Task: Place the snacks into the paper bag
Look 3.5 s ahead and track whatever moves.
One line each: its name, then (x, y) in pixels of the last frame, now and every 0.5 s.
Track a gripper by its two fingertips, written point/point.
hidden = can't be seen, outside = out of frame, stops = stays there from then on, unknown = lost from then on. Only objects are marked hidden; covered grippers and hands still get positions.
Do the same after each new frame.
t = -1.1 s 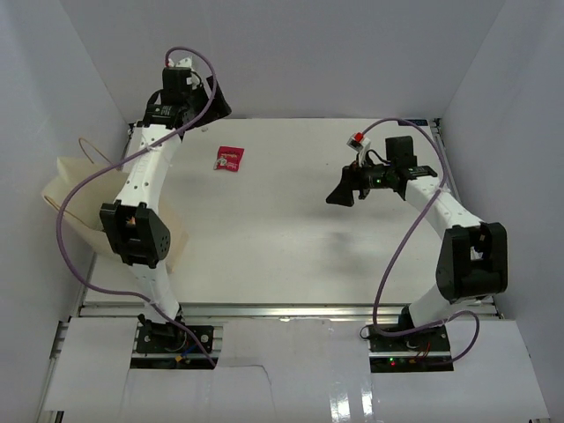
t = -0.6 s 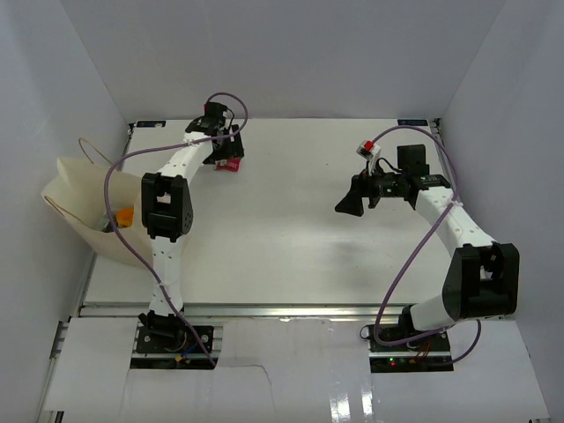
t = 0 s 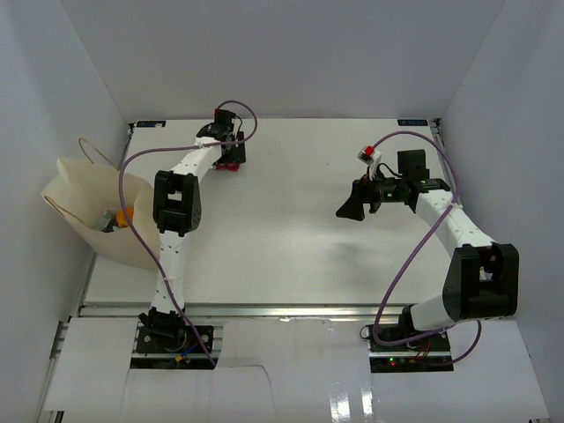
red snack packet: (229, 159) (231, 157) (233, 165) (222, 151) (161, 134) hidden hidden hidden
robot's left gripper: (215, 163)/(237, 162) (221, 163)/(233, 162) (226, 168)/(230, 167) (223, 158)/(227, 157) (161, 145)/(167, 143) (120, 186)/(126, 183) (106, 194)/(130, 180) (157, 155)/(189, 146)

